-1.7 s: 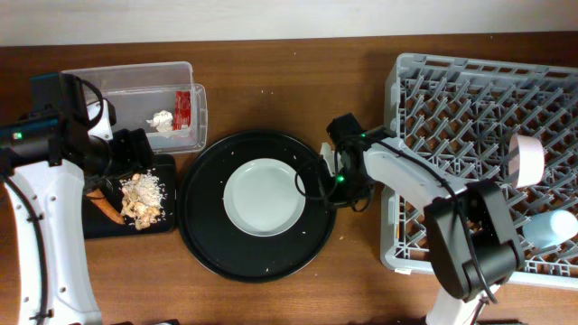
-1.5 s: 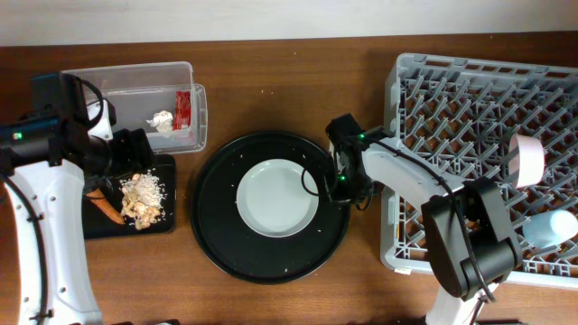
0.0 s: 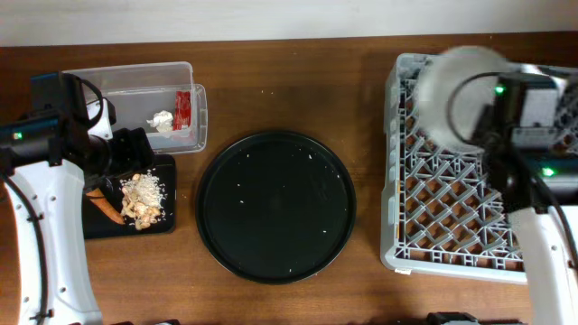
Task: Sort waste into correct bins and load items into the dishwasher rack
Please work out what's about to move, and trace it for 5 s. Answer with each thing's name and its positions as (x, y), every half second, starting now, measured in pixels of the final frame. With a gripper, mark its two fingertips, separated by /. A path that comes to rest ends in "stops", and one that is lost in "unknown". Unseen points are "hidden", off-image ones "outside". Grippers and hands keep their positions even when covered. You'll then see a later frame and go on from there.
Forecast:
pale grey plate: (464, 98) hidden hidden hidden hidden (471, 137) stops
robot's left gripper: (113, 174)/(154, 157) (113, 174)/(154, 156) (111, 174)/(156, 155) (151, 138)/(200, 131) (159, 185)/(208, 182) (142, 216)/(195, 215) (142, 217)/(196, 216) (142, 217)/(196, 216) (142, 217)/(196, 216) (142, 217)/(196, 216) (135, 217)/(188, 213)
robot's right gripper: (507, 123)/(507, 123) (509, 136)/(509, 136) (448, 147)/(454, 147) (377, 126)/(412, 124) (386, 180)/(423, 179) (415, 211)/(467, 209) (420, 218)/(472, 215) (412, 198)/(458, 200) (407, 200)/(454, 197) stops

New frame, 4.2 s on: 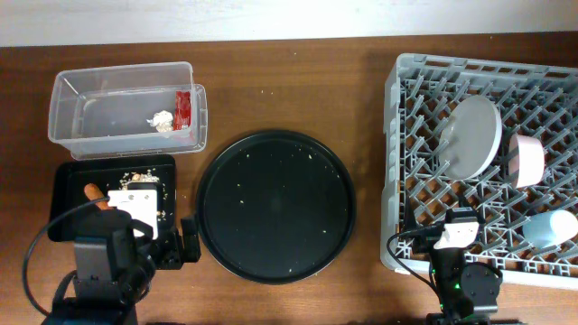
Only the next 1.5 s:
robot's left gripper: (142, 217)/(196, 216) (135, 219)/(190, 217) (140, 205)/(191, 202) (158, 203)/(208, 208)

